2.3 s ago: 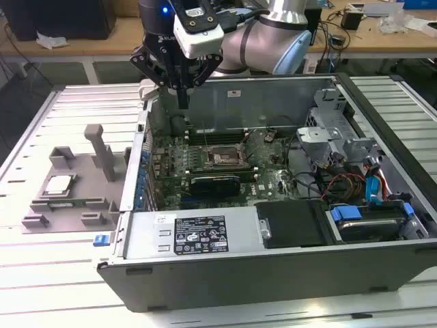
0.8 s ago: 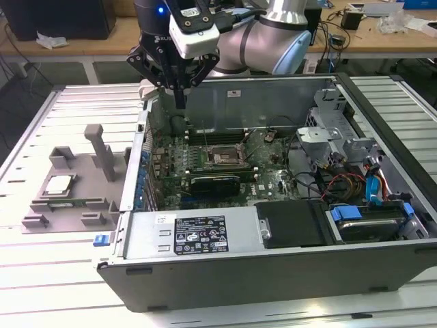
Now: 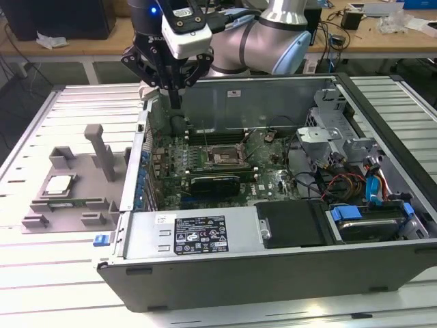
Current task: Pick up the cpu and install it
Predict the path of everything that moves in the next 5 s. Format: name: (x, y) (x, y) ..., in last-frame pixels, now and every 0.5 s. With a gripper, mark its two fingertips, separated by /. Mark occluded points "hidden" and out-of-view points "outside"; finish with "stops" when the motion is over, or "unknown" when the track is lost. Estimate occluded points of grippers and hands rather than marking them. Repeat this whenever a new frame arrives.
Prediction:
gripper: (177, 107)/(177, 107) (175, 107)/(174, 107) (170, 107)/(170, 107) (164, 107)/(164, 107) (160, 107)/(159, 107) (153, 107)/(153, 107) (147, 107)/(147, 107) (142, 107)/(141, 107) (133, 107)/(133, 107) (127, 108)/(127, 108) (121, 108)/(121, 108)

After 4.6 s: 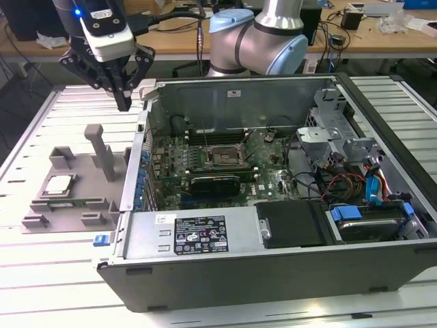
gripper: (126, 108)/(126, 108) (120, 108)/(120, 108) (109, 108)/(108, 108) (96, 108)/(96, 108) (86, 108)/(86, 108) (77, 108)/(77, 108) (65, 110)/(65, 110) (58, 116)/(58, 116) (53, 121)/(52, 121) (49, 123)/(49, 123) (46, 126)/(46, 126)

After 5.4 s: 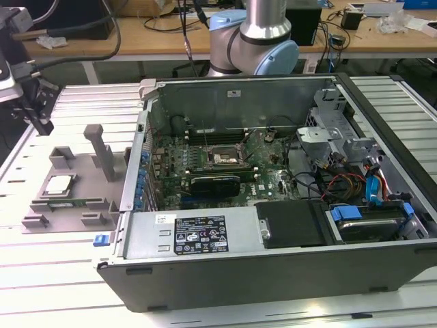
gripper: (47, 131)/(46, 131) (48, 133)/(47, 133) (48, 133)/(48, 133) (48, 133)/(48, 133) (48, 135)/(47, 135) (48, 137)/(48, 137) (50, 142)/(50, 142) (51, 149)/(50, 149) (50, 153)/(50, 153) (50, 157)/(50, 157) (51, 161)/(50, 161)

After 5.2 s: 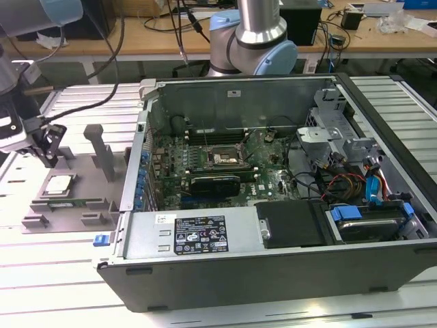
gripper: (52, 164)/(51, 164) (54, 173)/(54, 173) (54, 178)/(53, 178) (54, 180)/(53, 180) (54, 180)/(53, 180) (61, 180)/(46, 180) (65, 179)/(41, 179) (67, 180)/(40, 180) (69, 182)/(42, 183) stops

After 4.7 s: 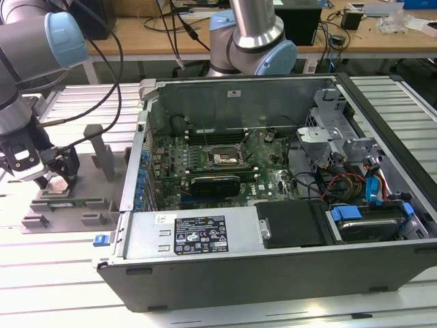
square silver CPU: (59, 184) (59, 184) (59, 183) (59, 183) (58, 182) (57, 180) (54, 177) (52, 174) (49, 170) (47, 168) (44, 165)
gripper: (71, 183)/(45, 184) (72, 183)/(45, 184) (70, 184)/(47, 185) (69, 183)/(48, 184) (68, 182)/(47, 183) (68, 181)/(46, 182) (66, 177)/(44, 179) (64, 174)/(41, 175) (61, 170)/(38, 171) (58, 166)/(35, 167) (57, 163)/(33, 164)

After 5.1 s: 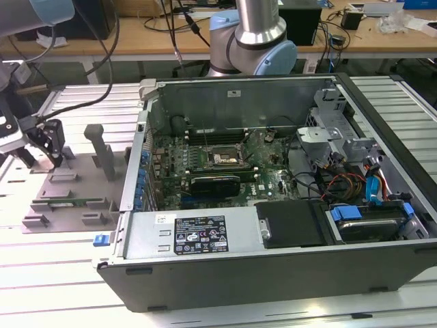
square silver CPU: (44, 164) (42, 162) (41, 159) (38, 156) (36, 152) (33, 148) (31, 146) (27, 140) (23, 135) (20, 130) (16, 125)
gripper: (56, 162)/(33, 164) (56, 161)/(32, 162) (54, 158)/(30, 160) (51, 153)/(26, 154) (48, 149)/(24, 150) (47, 146)/(22, 147) (45, 144)/(20, 145) (42, 138)/(16, 139) (39, 133)/(13, 134) (35, 128)/(9, 129) (32, 122)/(5, 123)

